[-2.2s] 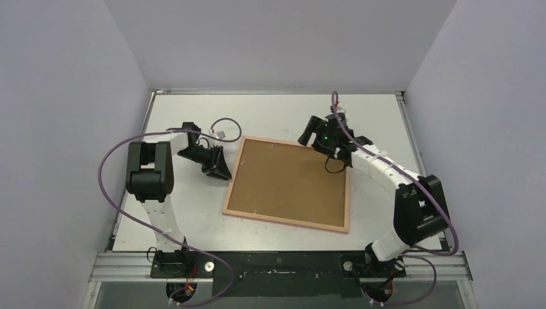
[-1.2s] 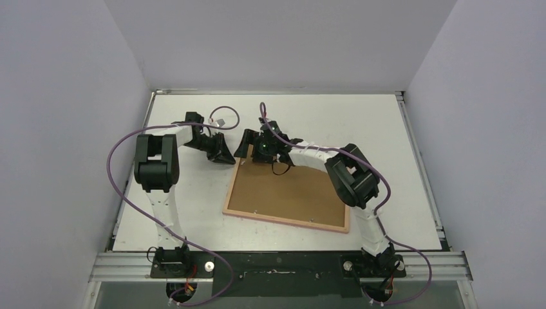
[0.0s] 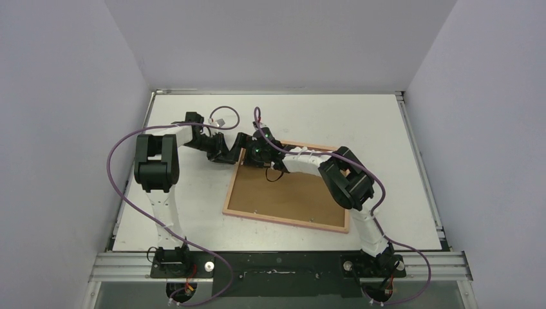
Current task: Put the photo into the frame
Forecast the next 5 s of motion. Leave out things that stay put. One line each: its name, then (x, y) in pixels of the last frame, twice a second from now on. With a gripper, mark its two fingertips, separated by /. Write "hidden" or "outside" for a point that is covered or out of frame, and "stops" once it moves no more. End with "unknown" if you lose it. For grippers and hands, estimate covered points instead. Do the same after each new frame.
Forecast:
pink picture frame with photo: (291, 181) (291, 181) (291, 181) (291, 181) (291, 181) (291, 181) (291, 181) (292, 181) (292, 180) (290, 174) (282, 170)
robot's left gripper: (235, 162)/(236, 162) (235, 162)/(236, 162) (235, 162)/(236, 162) (234, 165)/(235, 164) (224, 161)/(227, 160) (211, 167)/(218, 168) (230, 203)/(231, 217) (233, 204)/(233, 213) (233, 209)/(233, 213) (228, 200)/(228, 204) (220, 196)/(220, 200)
robot's right gripper: (226, 158)/(243, 163) (225, 158)/(242, 163) (224, 158)/(242, 163) (222, 158)/(240, 163) (223, 159)/(241, 160) (265, 127)/(284, 119) (290, 131)/(309, 126) (299, 119)/(320, 114) (297, 127)/(318, 122) (299, 150)/(320, 137) (285, 199)/(295, 171)

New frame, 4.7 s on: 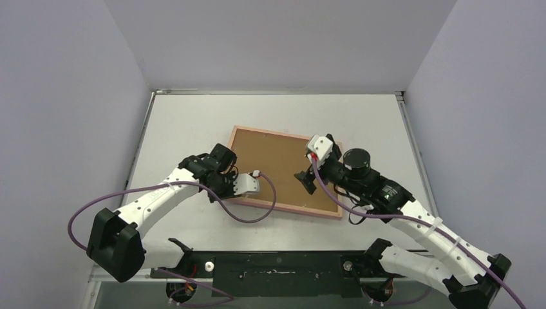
pink picture frame with photo: (284, 170) (280, 169) (278, 169) (278, 169) (277, 168) (263, 164) (239, 141) (270, 129) (288, 126) (286, 130) (286, 136)
robot's left gripper: (223, 194)/(223, 198) (218, 196)/(218, 200) (217, 196)/(218, 200) (217, 196)/(217, 200) (216, 194)/(216, 198) (186, 134)/(198, 150) (150, 111)/(169, 115) (161, 129)/(178, 129) (177, 140)/(192, 140) (181, 143)/(196, 142) (185, 144)/(198, 143)
robot's right gripper: (295, 174)/(311, 150) (279, 226)/(282, 198) (275, 219)/(276, 197) (273, 206)/(275, 187) (268, 195)/(269, 189) (254, 186)/(255, 181) (231, 148)/(235, 142) (252, 113)/(258, 109) (265, 105)/(272, 103) (264, 104)/(270, 104) (303, 91)/(309, 93)

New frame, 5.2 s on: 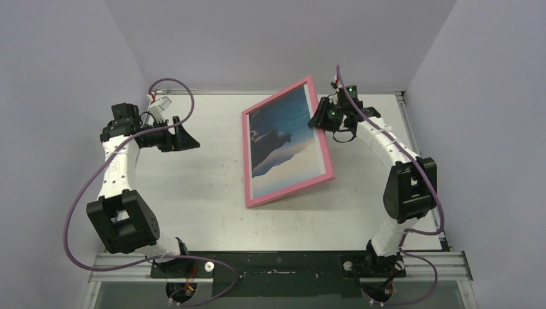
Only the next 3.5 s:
pink picture frame with photo: (282, 143) (279, 152) (276, 161) (272, 170) stops
robot's left gripper: (187, 145)/(199, 144) (189, 150)/(200, 149) (191, 157)/(202, 155) (189, 163)/(204, 159) (173, 159)/(193, 153) (177, 158)/(198, 156) (184, 161)/(207, 161) (183, 156)/(206, 156)
robot's right gripper: (310, 125)/(316, 127) (306, 151)/(312, 154) (301, 161)/(317, 165) (314, 155)/(334, 158) (353, 159)/(376, 167) (360, 158)/(383, 167) (368, 155)/(390, 164) (358, 159)/(381, 164)

